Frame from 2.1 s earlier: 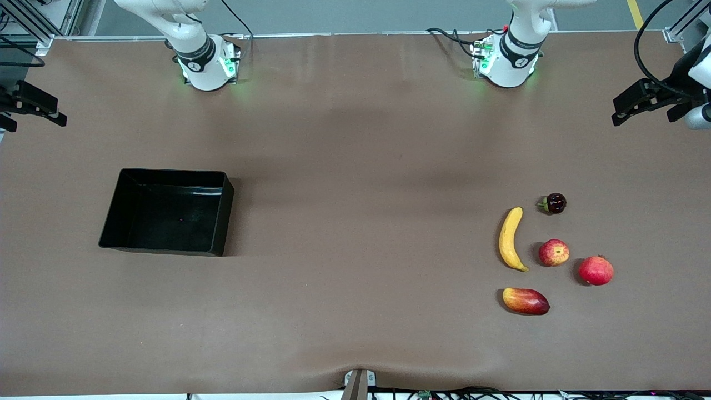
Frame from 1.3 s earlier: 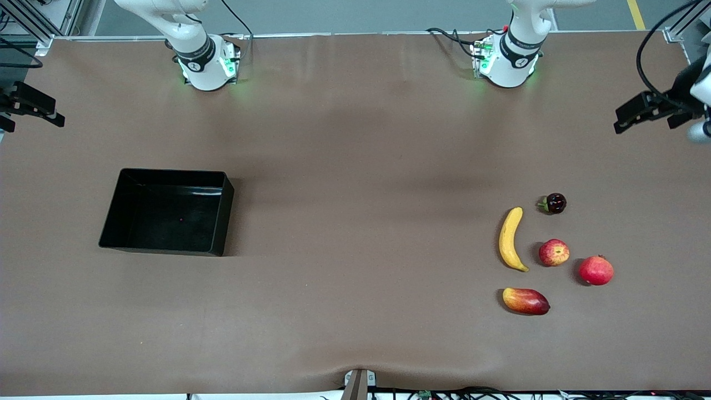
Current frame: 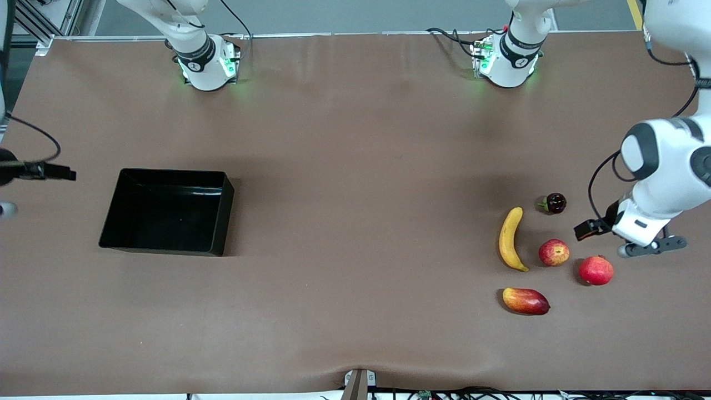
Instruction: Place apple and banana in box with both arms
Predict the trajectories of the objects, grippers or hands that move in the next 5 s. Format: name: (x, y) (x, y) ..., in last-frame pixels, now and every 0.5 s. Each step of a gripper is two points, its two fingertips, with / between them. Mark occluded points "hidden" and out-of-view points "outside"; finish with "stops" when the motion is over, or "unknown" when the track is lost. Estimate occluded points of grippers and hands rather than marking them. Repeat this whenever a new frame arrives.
black box: (167, 211) (167, 211) (168, 210) (172, 205) (189, 202) (251, 199) (306, 196) (361, 194) (388, 192) stops
red-yellow apple: (554, 252) (554, 252) (555, 253) (558, 255) (571, 253) (568, 232) (522, 217) (477, 203) hidden hidden hidden
robot's left gripper: (579, 238)/(612, 232) (553, 251)/(584, 247) (543, 254)/(571, 250) (545, 257)/(567, 254) (557, 255)/(581, 252) (555, 232)/(581, 228) (505, 220)/(530, 214) (463, 204)/(487, 197) (422, 193)/(443, 183) (407, 194)/(426, 184) (404, 199)/(423, 189)
robot's right gripper: (34, 175)/(73, 176) (73, 210)/(105, 210) (105, 215)/(124, 214) (116, 211)/(118, 211) (129, 207)/(130, 207) (199, 201)/(201, 201) (267, 183)/(269, 183) (326, 180)/(328, 180) (312, 186)/(333, 190) (252, 192)/(284, 201) (161, 190)/(194, 204)

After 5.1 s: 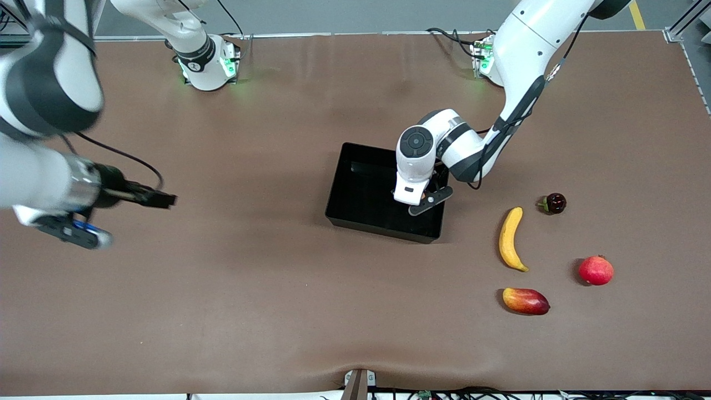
yellow banana: (511, 239) (511, 239) (511, 239) (511, 239) (511, 239) (508, 234) (474, 221) (441, 209) (409, 197) (393, 196) (378, 196)
robot's left gripper: (404, 199)/(423, 189) (409, 208)/(435, 192) (449, 223)/(481, 208) (510, 237)/(543, 231) (502, 245)/(526, 243) (500, 240)/(512, 240) (488, 229)/(500, 230) (440, 208)/(453, 209) (390, 196)/(403, 196) (367, 194)/(379, 194) (360, 195)/(372, 196)
robot's right gripper: (138, 187)/(173, 199) (50, 150)/(92, 153) (31, 129)/(76, 134) (22, 138)/(70, 136) (16, 138)/(63, 137) stops

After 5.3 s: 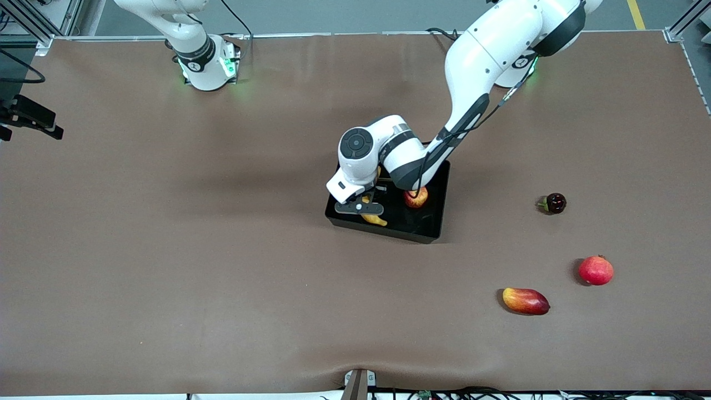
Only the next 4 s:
robot's left gripper: (358, 198)/(369, 199) (355, 199)/(366, 200) (343, 201)/(368, 202) (357, 203)/(390, 200) (441, 206)/(481, 197) (551, 194)/(594, 184) (602, 168)/(651, 161) (602, 138)/(650, 132) (600, 123)/(648, 118)

